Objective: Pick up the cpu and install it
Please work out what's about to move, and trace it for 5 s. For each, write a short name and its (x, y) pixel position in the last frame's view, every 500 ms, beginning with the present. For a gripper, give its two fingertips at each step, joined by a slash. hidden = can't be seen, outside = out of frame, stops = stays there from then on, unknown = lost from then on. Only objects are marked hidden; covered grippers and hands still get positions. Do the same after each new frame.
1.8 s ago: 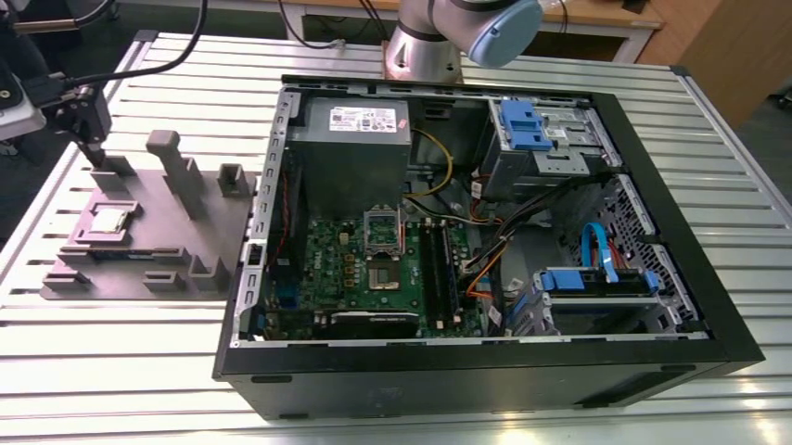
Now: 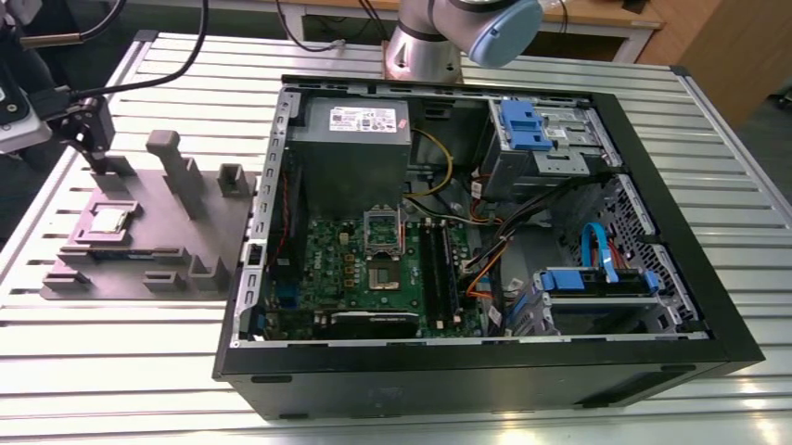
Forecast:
gripper: (104, 179)/(52, 180) (104, 181)/(52, 181) (105, 181)/(53, 182) (105, 182)/(53, 183) (105, 183)/(53, 184) (106, 184)/(54, 185) (106, 184)/(54, 185) (106, 185)/(55, 185) (108, 187)/(57, 188) (111, 193)/(60, 194) (114, 199)/(64, 200)

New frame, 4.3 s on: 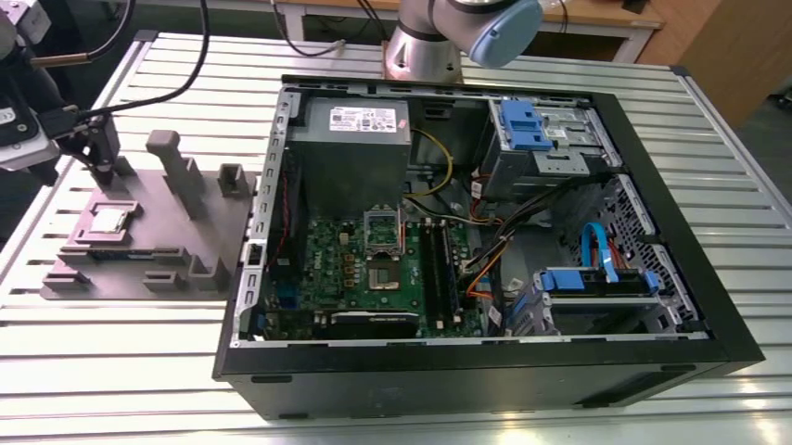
gripper: (110, 190)/(59, 191) (113, 197)/(63, 198) (114, 200)/(65, 201) (114, 200)/(65, 201) (116, 201)/(67, 202) (119, 205)/(71, 207) stops

